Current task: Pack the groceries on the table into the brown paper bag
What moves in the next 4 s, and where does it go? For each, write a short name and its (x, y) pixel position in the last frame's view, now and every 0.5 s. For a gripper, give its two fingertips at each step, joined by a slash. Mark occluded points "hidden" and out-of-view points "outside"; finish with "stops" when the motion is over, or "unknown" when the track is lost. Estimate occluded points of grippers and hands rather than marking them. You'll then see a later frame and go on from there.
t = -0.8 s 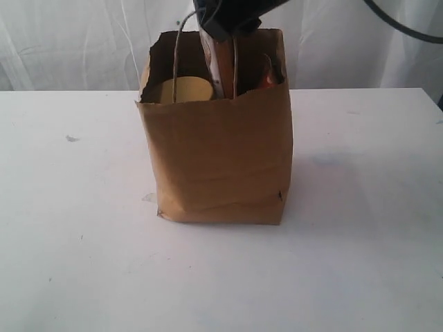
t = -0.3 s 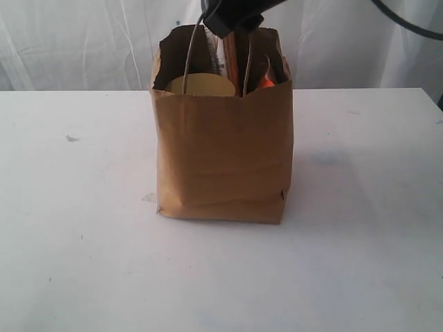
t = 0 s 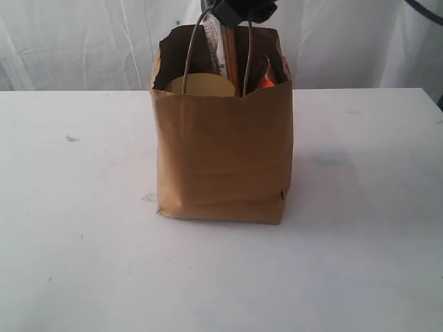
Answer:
robot's right gripper: (217, 16)/outside outside (270, 42)/(270, 42) (270, 22)/(270, 22) (422, 191)/(422, 191) outside outside outside outside

